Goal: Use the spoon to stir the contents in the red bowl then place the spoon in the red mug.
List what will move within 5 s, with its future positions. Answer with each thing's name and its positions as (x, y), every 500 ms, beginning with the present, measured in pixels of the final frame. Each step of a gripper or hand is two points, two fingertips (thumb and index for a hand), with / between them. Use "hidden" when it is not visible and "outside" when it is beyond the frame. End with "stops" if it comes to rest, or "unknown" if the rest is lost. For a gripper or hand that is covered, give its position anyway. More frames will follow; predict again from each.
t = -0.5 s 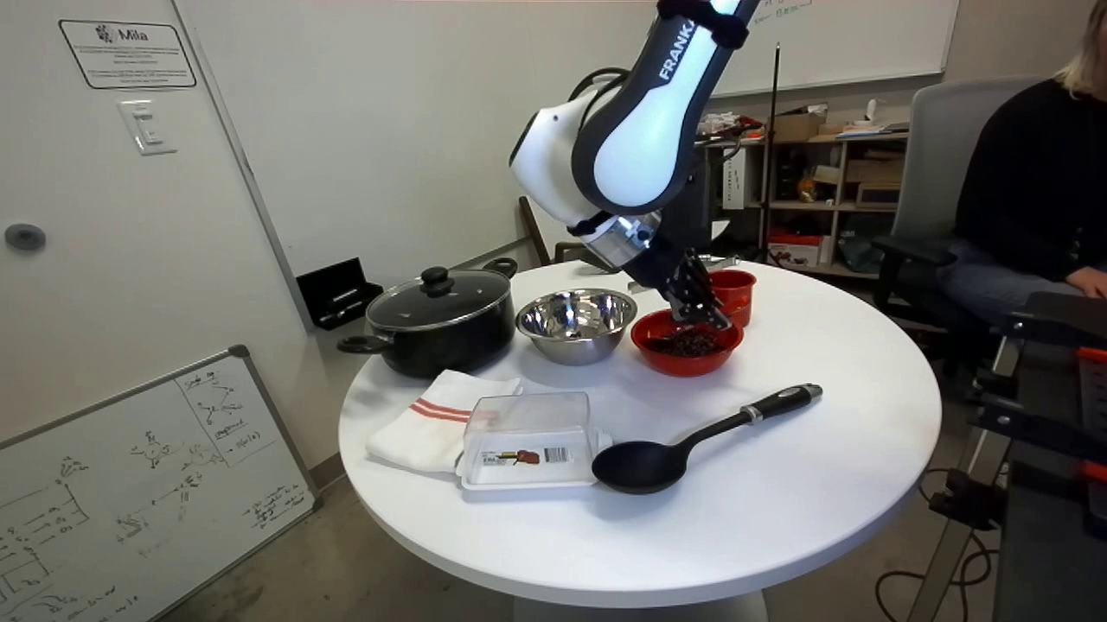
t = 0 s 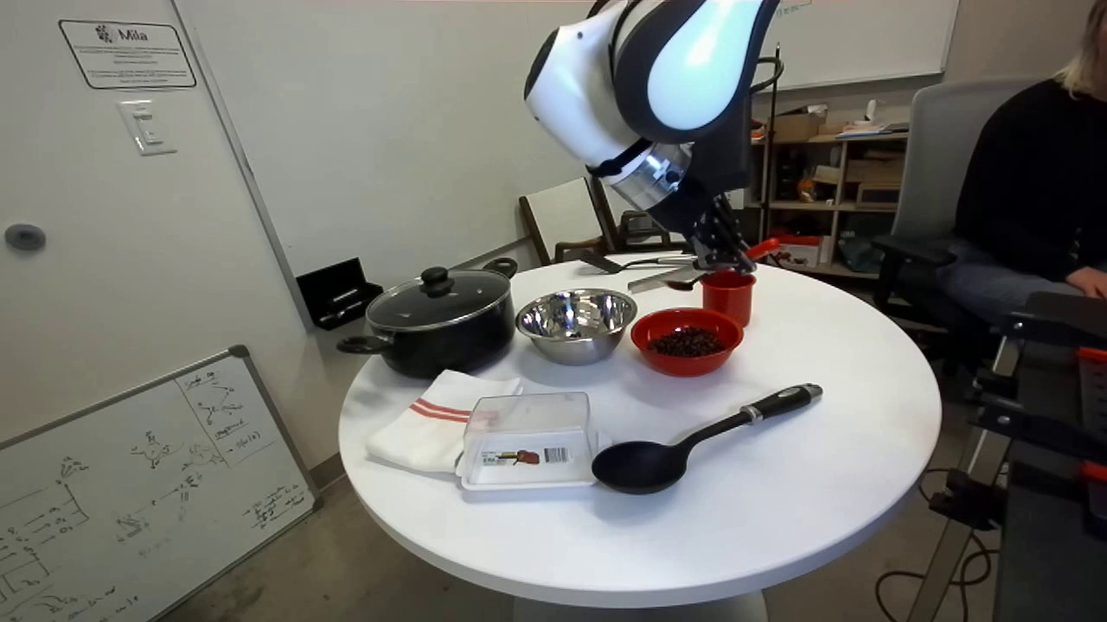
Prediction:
red-handled spoon: (726, 264) (734, 253) (741, 241) (751, 231) (768, 226) (777, 238) (778, 246) (770, 250) (763, 253) stops
seated person's hand: (1097, 297)/(1105, 294) (1097, 297)/(1105, 294) (1097, 297)/(1105, 294) (1097, 297)/(1105, 294) (1097, 297)/(1105, 294) (1097, 297)/(1105, 294) (1097, 297)/(1105, 294) (1097, 297)/(1105, 294) (1097, 297)/(1105, 294) (1097, 294)/(1105, 290) (1098, 247)/(1105, 244)
gripper: (747, 260)/(747, 268) (763, 236)/(762, 244) (728, 232)/(725, 240) (776, 216)/(773, 225) (785, 224)/(783, 231) (800, 239)/(798, 245) (805, 243)/(803, 249) (792, 246)/(790, 252) stops

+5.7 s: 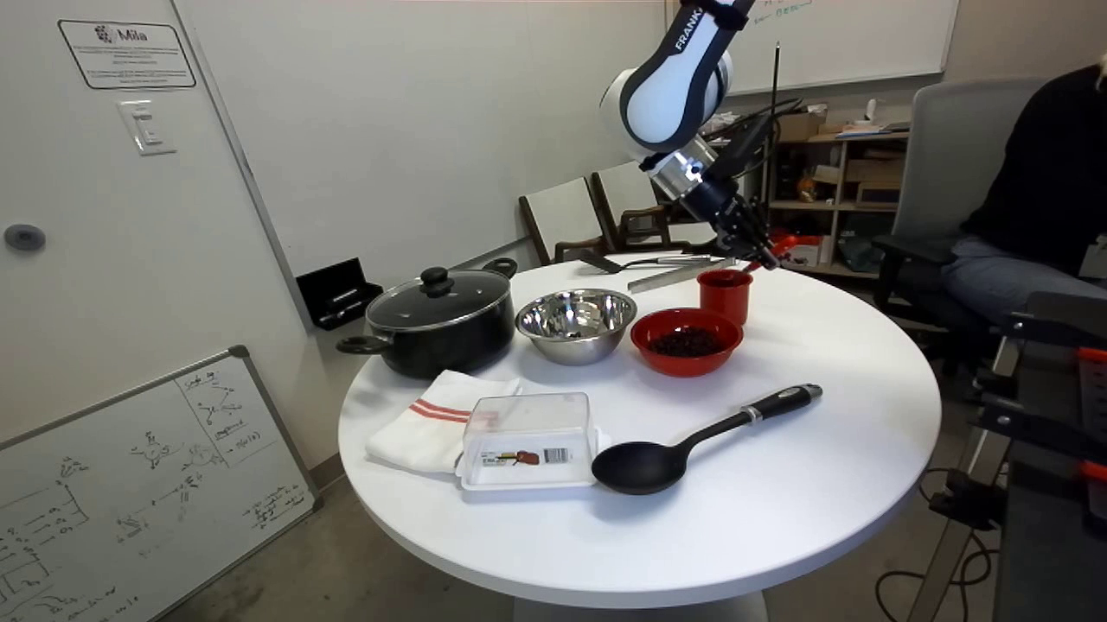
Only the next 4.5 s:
red-handled spoon: (756, 264) (754, 270) (752, 271) (739, 270) (737, 275) stops
gripper: (779, 260)/(776, 266) (778, 266)/(775, 271) (777, 264)/(773, 272) (773, 266)/(772, 268) (771, 264)/(770, 267) (773, 249)/(763, 270) (751, 201)/(736, 238) (726, 153)/(708, 193) (728, 180)/(704, 210) (704, 176)/(688, 202)

